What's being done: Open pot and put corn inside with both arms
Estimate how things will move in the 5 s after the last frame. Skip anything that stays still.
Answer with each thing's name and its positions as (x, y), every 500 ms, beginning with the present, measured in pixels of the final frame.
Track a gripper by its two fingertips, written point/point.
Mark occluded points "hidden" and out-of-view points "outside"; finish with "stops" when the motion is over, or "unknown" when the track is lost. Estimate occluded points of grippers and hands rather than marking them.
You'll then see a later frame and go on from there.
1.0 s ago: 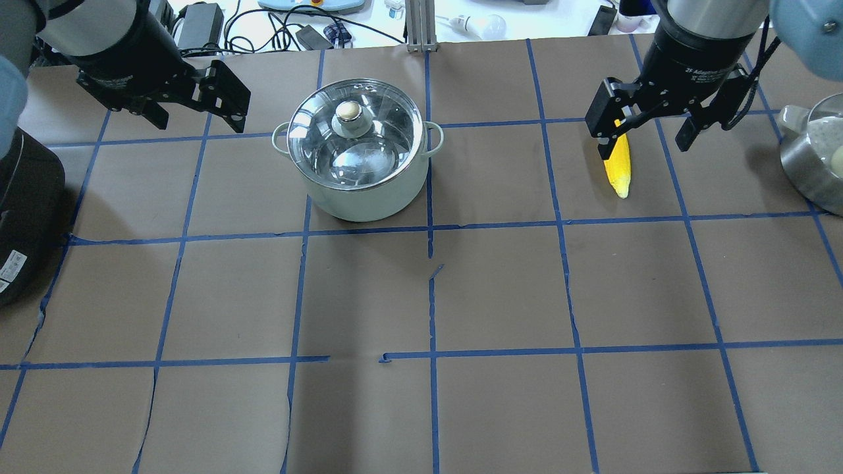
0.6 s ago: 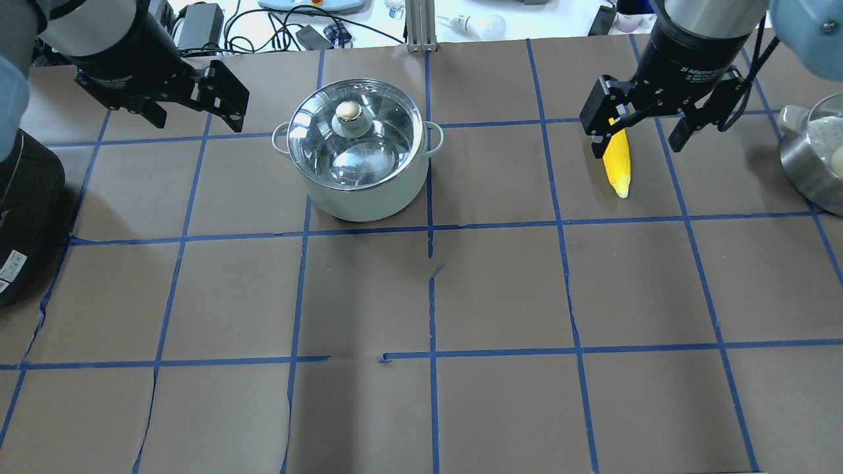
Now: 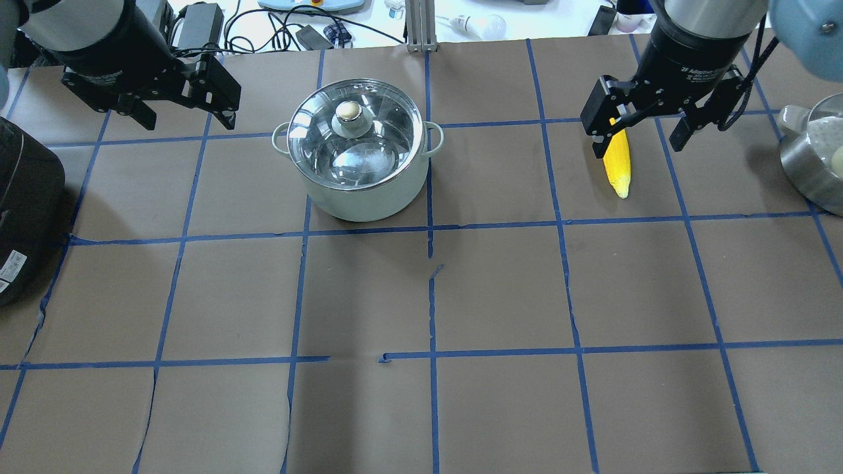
glass pot lid: (356, 132) (356, 132) (356, 132) (356, 132) (356, 132) (356, 132) (356, 132) (356, 132) (355, 132) (352, 130) (300, 124)
robot's left gripper: (157, 124)/(230, 123) (146, 126)/(219, 121) (149, 113)/(223, 105) (167, 117)/(240, 111) (190, 108)/(259, 100) (289, 98)/(347, 91) (322, 106)/(375, 99) (329, 114)/(379, 108) (332, 117)/(371, 113) (333, 114)/(359, 111) (300, 101)/(327, 97)
robot's right gripper: (600, 152)/(671, 147) (601, 153)/(672, 147) (602, 153)/(673, 147) (602, 154)/(674, 147) (601, 156)/(671, 149) (600, 149)/(667, 143) (612, 122)/(671, 120) (612, 130)/(663, 130) (599, 144)/(645, 144) (595, 153)/(639, 153) (599, 157)/(633, 155)

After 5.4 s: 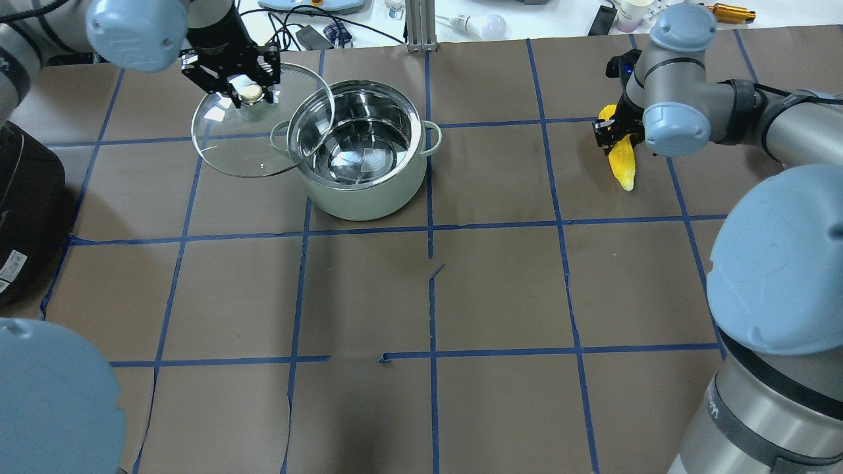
glass pot lid: (262, 120) (227, 158) (192, 197) (175, 219) stops
yellow corn cob: (619, 147) (543, 128) (468, 109) (397, 110) (366, 132) (361, 144) stops
robot's left gripper: (241, 104)/(269, 99) (163, 147)/(190, 144) (144, 196)/(169, 193) (153, 208)/(177, 205) (142, 206)/(185, 202) (132, 177)/(182, 173) (141, 143)/(200, 135) (176, 140)/(245, 130) stops
robot's right gripper: (609, 150)/(628, 147) (595, 108)/(617, 105) (487, 86)/(505, 84) (380, 100)/(399, 98) (350, 136)/(368, 133) (344, 139)/(377, 125) (345, 122)/(391, 103) (452, 87)/(507, 76) (579, 134)/(643, 133) (603, 139)/(673, 139) (610, 136)/(685, 137)

